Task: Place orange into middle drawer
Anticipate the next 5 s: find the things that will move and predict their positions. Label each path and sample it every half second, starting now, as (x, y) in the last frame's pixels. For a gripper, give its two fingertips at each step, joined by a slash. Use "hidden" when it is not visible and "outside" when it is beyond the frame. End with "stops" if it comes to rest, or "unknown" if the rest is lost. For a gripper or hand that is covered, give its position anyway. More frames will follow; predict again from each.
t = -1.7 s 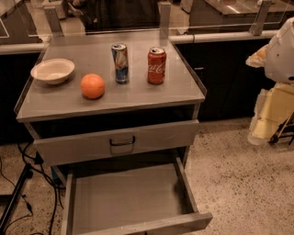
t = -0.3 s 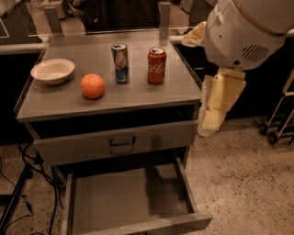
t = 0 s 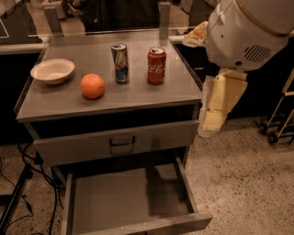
robot gripper with yellow fingers: (205, 134)/(183, 42) (173, 121)/(157, 40) (152, 114)/(143, 39) (138, 111)/(135, 38) (124, 108)/(126, 37) (121, 106)/(123, 36) (111, 97)/(115, 34) (99, 88)/(106, 32) (92, 85)/(99, 32) (84, 83)/(93, 31) (83, 85)/(92, 35)

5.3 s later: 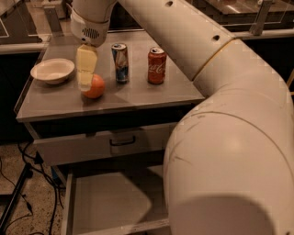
robot gripper with yellow fingers: (85, 89)/(93, 39) (85, 92)/(93, 43) (86, 95)/(94, 47) (87, 98)/(95, 51) (87, 101)/(96, 56) (88, 105)/(96, 60) (88, 106)/(96, 62) (88, 102)/(94, 73) (87, 100)/(94, 78) (88, 99)/(95, 78) (91, 98)/(98, 76)

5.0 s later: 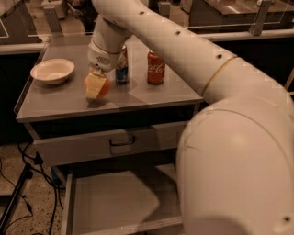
orange: (97, 85) (101, 93) (99, 100) (99, 110) (107, 123) (114, 153) (117, 163) (116, 180) (116, 198) (116, 204) (116, 208)
robot gripper with yellow fingers: (91, 98)/(98, 76) (93, 106)/(101, 83) (91, 114)/(99, 90) (90, 124)/(98, 100) (97, 137)/(106, 114) (105, 167)/(113, 144) (107, 177)/(114, 154) (106, 194)/(114, 172) (105, 211)/(113, 190) (106, 216)/(113, 196) (105, 219)/(113, 200)

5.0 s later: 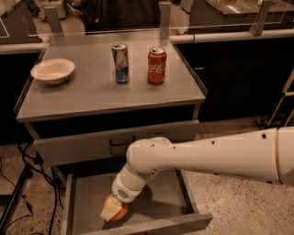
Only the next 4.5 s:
robot gripper with yellow fingers: (105, 219)/(113, 200) (103, 214)/(112, 197) (103, 214)/(111, 197) (103, 215)/(110, 199) (104, 215)/(111, 200) (107, 215)/(114, 201) (109, 214)/(116, 201) stops

